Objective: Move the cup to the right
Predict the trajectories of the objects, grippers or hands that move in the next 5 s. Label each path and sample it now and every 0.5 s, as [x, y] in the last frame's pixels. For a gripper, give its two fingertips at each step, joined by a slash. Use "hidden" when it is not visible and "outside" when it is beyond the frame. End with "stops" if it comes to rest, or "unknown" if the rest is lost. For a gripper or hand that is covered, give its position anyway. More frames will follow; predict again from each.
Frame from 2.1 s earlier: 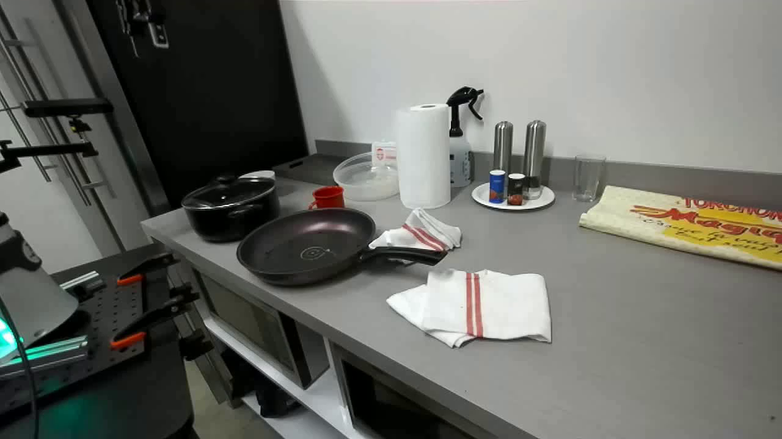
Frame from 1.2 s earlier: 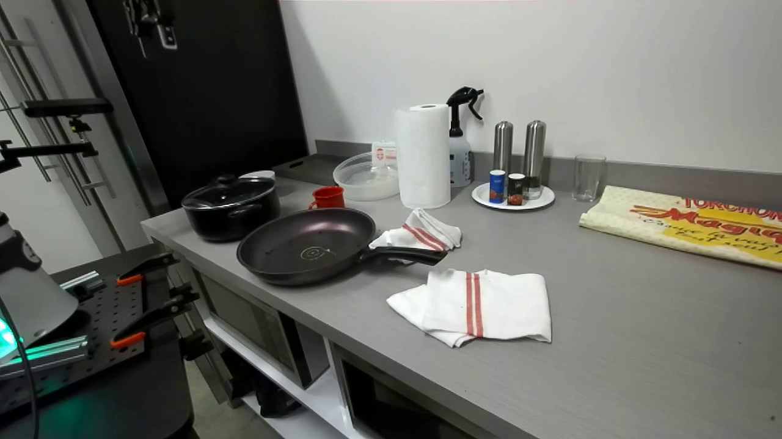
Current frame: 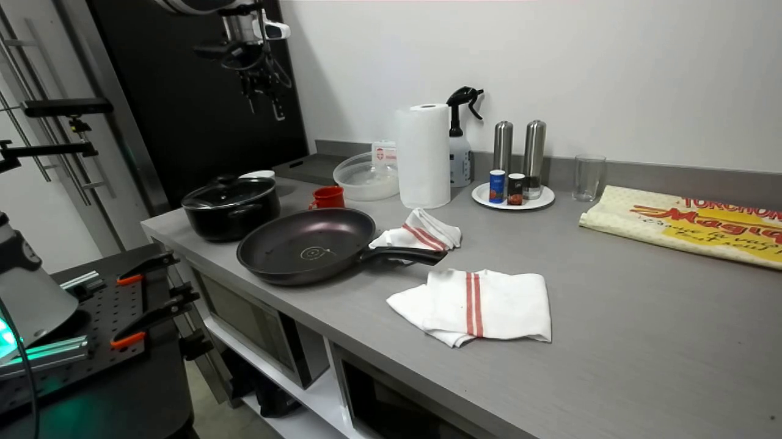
red plastic cup: [328, 200] [328, 200] [328, 200] [328, 200] [328, 200] [328, 200] [328, 200] [330, 199] [334, 197] [334, 194] [331, 182]
gripper: [282, 118]/[261, 114] [291, 150]/[271, 142] [296, 169]/[279, 159] [305, 184]/[291, 173] [312, 195]/[299, 183] [317, 202]/[304, 190] [320, 207]/[308, 195] [319, 208]/[312, 200] [318, 205]/[316, 203] [318, 204]/[316, 202] [315, 188]/[313, 187]

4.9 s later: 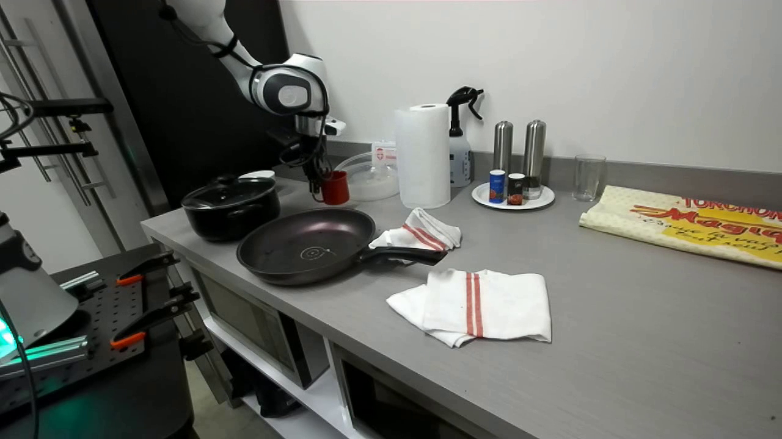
red plastic cup: [334, 188] [325, 166] [325, 149] [327, 151] [328, 156] [323, 159] [307, 179] [291, 203] [279, 227] [282, 237] [299, 246]
gripper: [317, 194]/[315, 192] [308, 173]/[305, 172] [307, 155]/[304, 154] [305, 159]/[304, 157] [302, 167]/[303, 164] [300, 160]/[301, 157] [284, 178]/[287, 175] [267, 201]/[271, 197] [259, 218]/[263, 214] [262, 227]/[268, 223] [280, 238]/[285, 234]

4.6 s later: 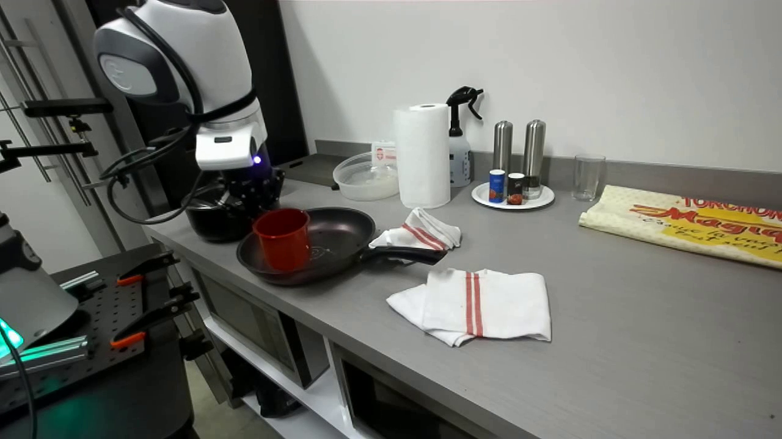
red plastic cup: [282, 239] [304, 247] [325, 255] [337, 265] [339, 276] [339, 282] [340, 283] [341, 286] stops
gripper: [264, 229]/[270, 225] [284, 240]/[290, 236] [305, 247]/[310, 243] [316, 255]/[321, 251] [315, 267]/[320, 263] [315, 272]/[320, 268] [316, 273]/[321, 268] [316, 276]/[321, 272] [318, 279]/[323, 274] [313, 283]/[331, 265] [308, 283]/[337, 255]

